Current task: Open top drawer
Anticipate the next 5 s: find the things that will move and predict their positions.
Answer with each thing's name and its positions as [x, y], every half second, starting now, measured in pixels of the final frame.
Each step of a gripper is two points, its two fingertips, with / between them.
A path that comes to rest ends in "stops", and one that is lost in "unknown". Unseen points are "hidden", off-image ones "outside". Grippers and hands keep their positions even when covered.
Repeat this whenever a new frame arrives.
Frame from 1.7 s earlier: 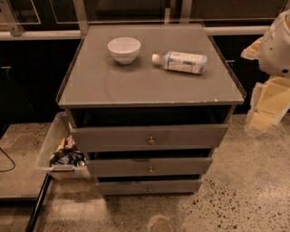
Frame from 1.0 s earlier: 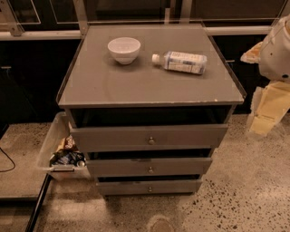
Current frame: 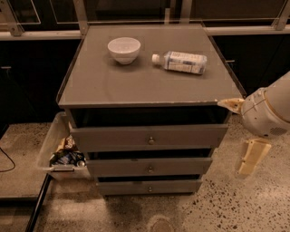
robot gripper with yellow fingers: [218, 103]/[242, 176] [215, 105]/[237, 174] [208, 107]/[225, 169] [202, 109]/[215, 164] [199, 111]/[209, 168] [194, 114]/[203, 167] [189, 115]/[198, 166] [186, 115]/[195, 165] [184, 116]/[193, 165] [183, 119]/[188, 154] [182, 123]/[183, 142]

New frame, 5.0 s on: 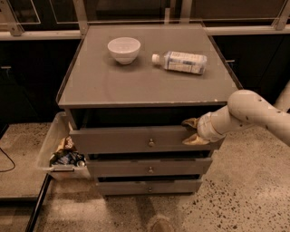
grey top drawer: [150, 131] [150, 132] [150, 133] [150, 134] [150, 135] [150, 137] [150, 138] [150, 138] [150, 139] [150, 140] [150, 144]
robot gripper with yellow fingers: [182, 123]/[183, 142] [182, 124]/[183, 142] [182, 126]/[183, 142] [182, 127]/[183, 144] [181, 130]/[183, 147] [182, 132]/[183, 149] [183, 134]/[184, 151] [184, 135]/[184, 152] [184, 134]/[190, 164] [186, 134]/[194, 174] [188, 145]/[189, 164]

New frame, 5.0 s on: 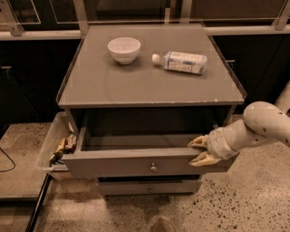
grey top drawer: [150, 144] [150, 147] [150, 148] [150, 149] [150, 154] [150, 157] stops
robot gripper with yellow fingers: [188, 145]/[189, 164] [189, 145]/[196, 179] [191, 148]/[204, 189] [193, 154]/[208, 194] [198, 164]/[206, 192] [201, 170]/[205, 189] [201, 170]/[205, 189] [202, 168]/[209, 195] [201, 158]/[220, 206] [201, 150]/[227, 212] [204, 133]/[232, 199]

